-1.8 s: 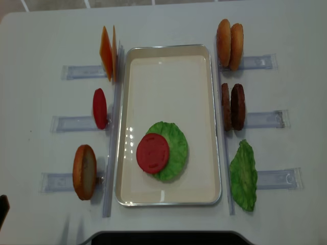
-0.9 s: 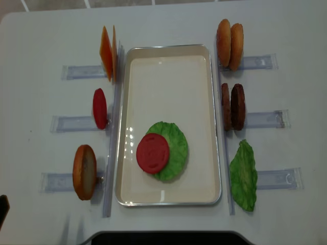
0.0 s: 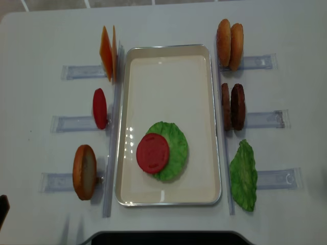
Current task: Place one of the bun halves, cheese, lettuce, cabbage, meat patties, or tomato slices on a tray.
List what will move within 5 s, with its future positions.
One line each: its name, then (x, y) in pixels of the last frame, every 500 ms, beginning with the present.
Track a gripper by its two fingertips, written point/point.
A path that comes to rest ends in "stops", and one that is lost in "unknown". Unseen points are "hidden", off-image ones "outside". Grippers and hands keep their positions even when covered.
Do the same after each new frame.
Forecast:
right gripper: outside outside (307, 91)/(326, 91) (265, 94)/(287, 93) (228, 92)/(251, 89) (216, 92)/(239, 89) (215, 101)/(236, 99) (213, 108)/(234, 106) (212, 112)/(234, 110) (222, 110)/(233, 109) (221, 101)/(230, 101)

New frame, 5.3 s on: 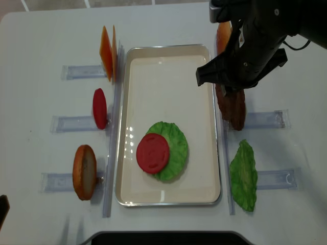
brown meat patty: (224, 96) (231, 121) (215, 169) (176, 159) (159, 149) (159, 153) (153, 159) (150, 157) (153, 153) (155, 151) (159, 146)
right gripper: (219, 94)/(227, 94) (224, 121)/(232, 121) (207, 169)/(216, 170) (176, 160)/(177, 158) (163, 150)/(162, 147) (163, 154)/(162, 151) (156, 160)/(154, 156) (153, 157)/(151, 153) (156, 153)/(154, 149) (158, 151)/(156, 148) (162, 146)/(160, 143)

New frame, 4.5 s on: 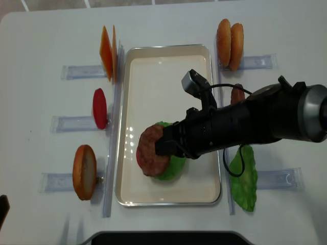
brown meat patty: (155, 151) (159, 145) (161, 143) (160, 143) (160, 144) (153, 147) (150, 148) (152, 143) (155, 146) (156, 148) (158, 148)
right gripper: (158, 151)/(156, 148) (162, 145)/(160, 142) (164, 143)/(162, 139) (163, 143)/(161, 140) (163, 143)/(161, 140) (156, 146)/(154, 143) (152, 147)/(150, 144) (155, 142)/(153, 138) (158, 145)/(156, 142) (159, 147)/(156, 143) (162, 145)/(156, 141)

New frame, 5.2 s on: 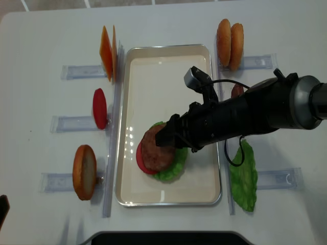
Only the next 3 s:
right gripper: (164, 143)/(156, 139) (180, 136)/(166, 129) (206, 122)/(192, 111) (280, 107)/(268, 97) outside outside outside

